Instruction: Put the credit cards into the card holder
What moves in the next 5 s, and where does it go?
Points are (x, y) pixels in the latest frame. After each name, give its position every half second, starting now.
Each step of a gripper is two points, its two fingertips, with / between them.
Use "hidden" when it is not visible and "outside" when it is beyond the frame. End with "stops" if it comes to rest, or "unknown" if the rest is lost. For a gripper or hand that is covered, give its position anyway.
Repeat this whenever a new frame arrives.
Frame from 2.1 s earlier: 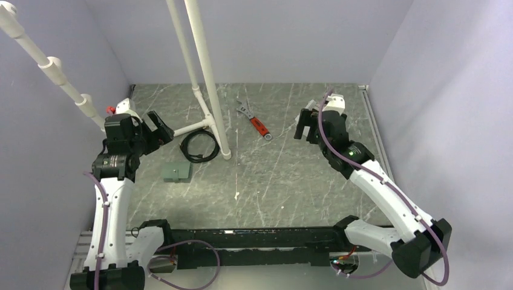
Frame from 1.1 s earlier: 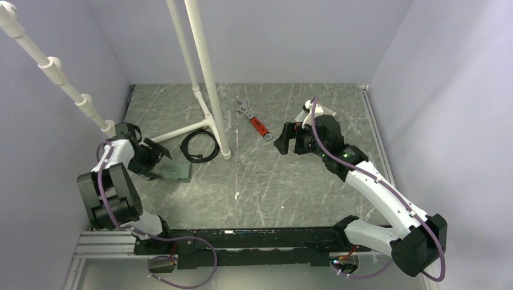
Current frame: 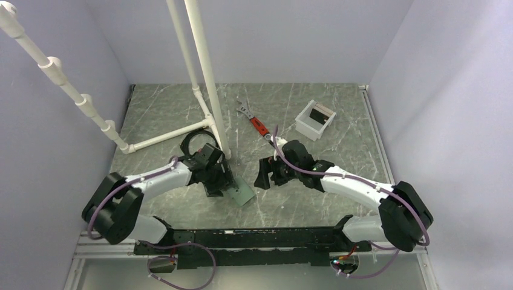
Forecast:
robot's left gripper: (223, 194)/(237, 186) (221, 196)/(228, 193) (228, 194)/(231, 192) (228, 195)/(231, 194) (228, 195)/(233, 193) (217, 195)/(233, 187) (228, 188)/(231, 187) (241, 176)/(241, 176) (239, 178)/(239, 178) (211, 201)/(211, 201) (208, 202)/(208, 202)
robot's right gripper: (255, 183)/(271, 178) (246, 188)/(249, 188) (238, 187)/(241, 187) (233, 189)/(233, 189) (225, 189)/(229, 189) (241, 185)/(251, 181) (243, 204)/(257, 191) (258, 181)/(276, 174) (258, 187)/(274, 181) (245, 182)/(254, 178) (225, 198)/(231, 194)

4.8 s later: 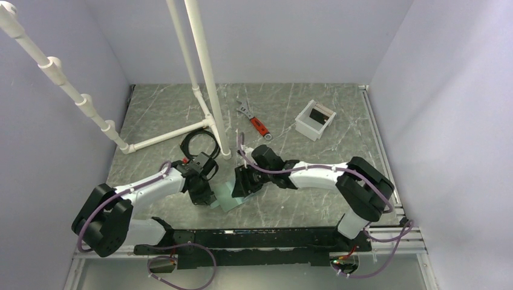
robot's left gripper: (208, 203)/(208, 203) (204, 195)/(212, 192) (214, 183)/(223, 179) (221, 198)/(223, 197) (223, 198)/(225, 197) (210, 202)/(217, 198) (212, 196)/(219, 192) (209, 197)/(219, 192) (218, 196)/(224, 193) stops
robot's right gripper: (233, 195)/(240, 191) (236, 184)/(244, 181) (235, 195)/(239, 194) (243, 186)/(253, 184) (232, 196)/(241, 193) (226, 198)/(235, 193) (230, 197)/(244, 186) (229, 197)/(239, 189) (235, 193)/(239, 191) (251, 187)/(263, 180) (238, 186)/(253, 177)

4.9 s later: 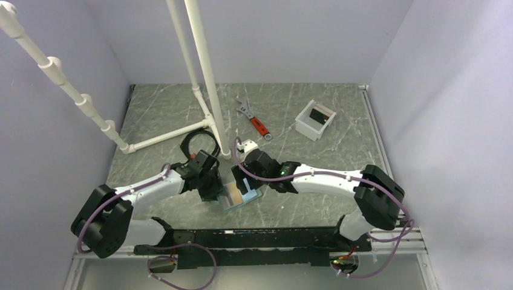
robot's left gripper: (217, 198)/(226, 194) (213, 196)/(225, 192) (220, 193)/(228, 190) (214, 202)/(225, 198) (216, 202)/(223, 199) (218, 202)/(223, 199) (213, 205)/(219, 203) (208, 205)/(225, 197) (212, 204)/(222, 199) (214, 203)/(223, 199) (207, 206)/(222, 199)
robot's right gripper: (238, 185)/(254, 175) (244, 192)/(249, 189) (239, 194)/(241, 193) (231, 198)/(236, 196) (237, 191)/(244, 189) (235, 195)/(241, 193) (233, 194)/(236, 194) (234, 196)/(239, 195) (231, 197)/(235, 196) (230, 197)/(235, 197) (239, 174)/(246, 172)

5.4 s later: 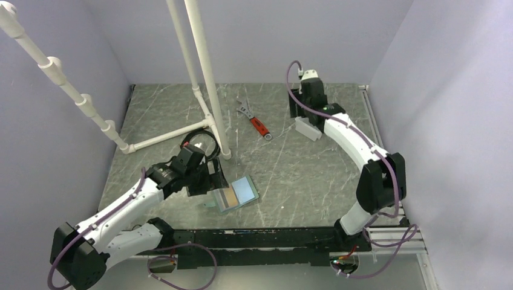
robot's left gripper: (207, 191)/(228, 185) (216, 174)/(237, 174) stops
robot's right gripper: (295, 110)/(312, 107) (318, 110)/(331, 101) (318, 113)/(328, 102) (317, 114)/(326, 104) (318, 115)/(327, 105) (317, 118)/(327, 108) (320, 116)/(328, 107) (321, 114)/(326, 109) stops

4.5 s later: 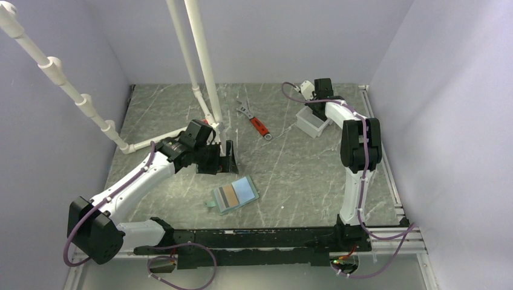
black credit card: (320, 114) (320, 114) (321, 113) hidden (324, 107) hidden (278, 151) (259, 173) (245, 195) stops
robot's left gripper: (217, 172)/(238, 171) (217, 173)/(238, 171) (218, 173)/(238, 171) (218, 173)/(238, 171) (219, 174)/(239, 173) (221, 174)/(240, 172) (220, 178)/(239, 175) (205, 192)/(226, 186) (204, 202)/(223, 196) stops
robot's right gripper: (323, 112)/(326, 109) (323, 112)/(326, 109) (324, 112)/(327, 109) (326, 108)/(326, 108) (325, 108)/(325, 108) (337, 85)/(337, 85) (313, 123)/(313, 123) (254, 174)/(255, 174) (248, 190)/(248, 190) stops

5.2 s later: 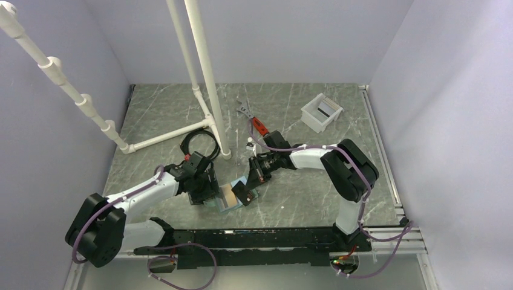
black credit card: (243, 193) (241, 191) (237, 188) (235, 188) (236, 190) (230, 194) (225, 197) stops
robot's left gripper: (205, 202)/(220, 196) (204, 202)/(220, 196) (204, 203)/(219, 197) (204, 203)/(219, 197) (203, 203)/(216, 197) (207, 208)/(215, 204) (208, 207)/(216, 204) (206, 203)/(217, 198) (209, 195)/(223, 190) (215, 181)/(233, 179) (219, 174)/(237, 174)
robot's right gripper: (245, 189)/(246, 189) (244, 188)/(244, 188) (239, 184)/(239, 184) (237, 186)/(237, 186) (239, 188)/(242, 187) (231, 196)/(233, 195) (226, 198)/(230, 196) (240, 178)/(252, 169) (297, 126)/(314, 117) (315, 104)/(331, 95) (323, 99)/(338, 90)

